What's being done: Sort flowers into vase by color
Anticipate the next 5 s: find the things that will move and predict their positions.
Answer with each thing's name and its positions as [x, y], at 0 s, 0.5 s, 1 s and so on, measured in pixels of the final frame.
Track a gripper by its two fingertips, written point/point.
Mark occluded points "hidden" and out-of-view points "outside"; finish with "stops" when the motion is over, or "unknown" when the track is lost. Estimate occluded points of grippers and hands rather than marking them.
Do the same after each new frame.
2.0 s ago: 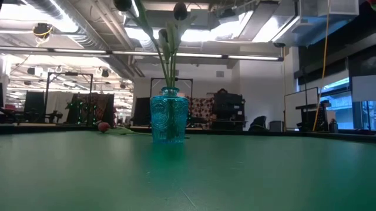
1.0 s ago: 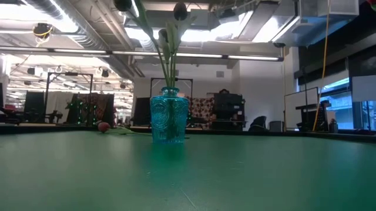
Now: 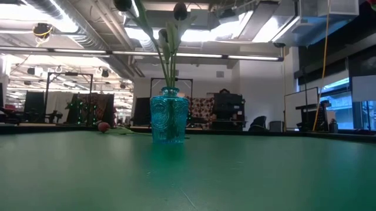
red tulip with green stem: [117, 130] [117, 130] [117, 130] [117, 130] [117, 130] [117, 130] [117, 130] [117, 130] [117, 130] [110, 82] [100, 21]
robot's left gripper: outside outside [75, 30]/[84, 24] [54, 89]/[66, 90] [45, 122]/[59, 121] [103, 116]/[110, 112] [98, 126]/[105, 123] [109, 131]/[115, 129] [100, 133]/[106, 132] [113, 109]/[114, 109] [111, 33]/[111, 32]

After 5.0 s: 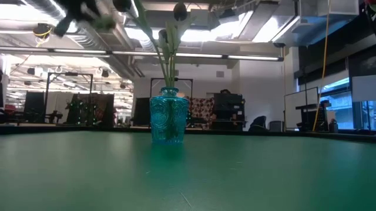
robot's left gripper: [111, 33]/[111, 32] outside outside outside outside outside outside outside outside outside outside

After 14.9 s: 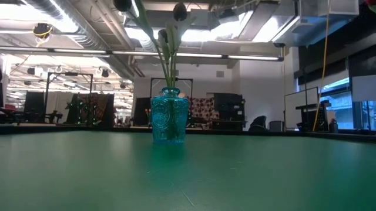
robot's left gripper: outside outside [92, 25]/[88, 19] [93, 38]/[88, 33] [94, 44]/[90, 39] [95, 45]/[91, 40] [89, 41]/[83, 36] [91, 49]/[85, 45] [92, 51]/[87, 47] stops
robot's right gripper: outside outside outside [262, 6]/[262, 6] [267, 41]/[267, 41] [278, 46]/[278, 46] [293, 57]/[293, 57] [303, 57]/[303, 57] [301, 62]/[301, 62] [303, 59]/[303, 59] [303, 59]/[303, 59]

